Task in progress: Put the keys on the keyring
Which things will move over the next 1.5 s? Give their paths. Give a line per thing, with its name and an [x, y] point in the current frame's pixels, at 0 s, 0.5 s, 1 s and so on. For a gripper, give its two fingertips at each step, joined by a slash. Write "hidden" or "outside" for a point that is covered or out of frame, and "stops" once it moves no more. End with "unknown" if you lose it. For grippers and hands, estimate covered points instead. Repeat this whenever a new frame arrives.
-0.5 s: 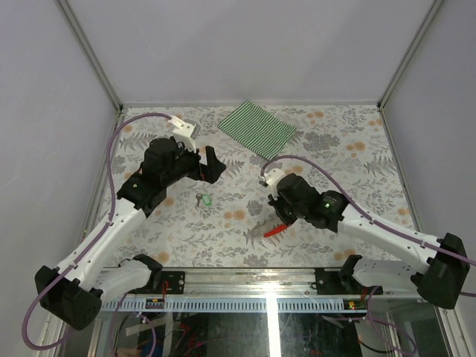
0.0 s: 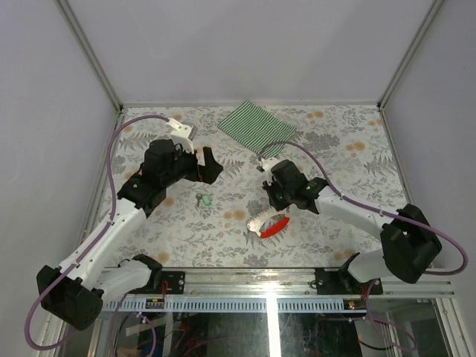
robot's left gripper: [199, 160]/[222, 166] [189, 163]/[213, 164] [176, 169]/[201, 164] [155, 179]/[181, 173]
robot's right gripper: [272, 203]/[272, 203] [262, 195]/[278, 187] [291, 180]/[316, 170] [324, 182]/[353, 176]

